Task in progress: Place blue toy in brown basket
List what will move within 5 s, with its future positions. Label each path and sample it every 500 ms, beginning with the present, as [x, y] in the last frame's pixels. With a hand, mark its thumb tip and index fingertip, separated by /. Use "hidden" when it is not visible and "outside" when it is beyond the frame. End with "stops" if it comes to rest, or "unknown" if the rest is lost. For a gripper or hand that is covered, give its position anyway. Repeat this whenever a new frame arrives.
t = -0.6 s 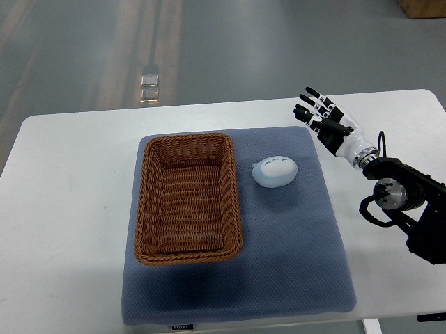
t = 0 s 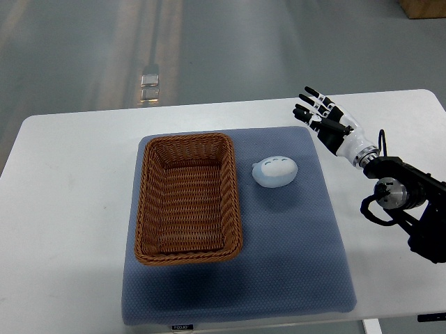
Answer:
pale blue plush toy: [275, 172] [275, 172] [275, 172] [273, 166] [270, 150] [266, 135] [250, 135] [217, 159] [190, 178] stops
black and white robot hand: [295, 114]/[306, 88] [289, 138]/[283, 108] [282, 162]/[260, 128] [277, 170]/[249, 135] [273, 156]/[253, 123] [270, 141]/[258, 110] [257, 141]/[245, 110] [230, 162]/[205, 126] [217, 172]/[188, 134] [258, 141]/[257, 106] [283, 122]/[298, 89]

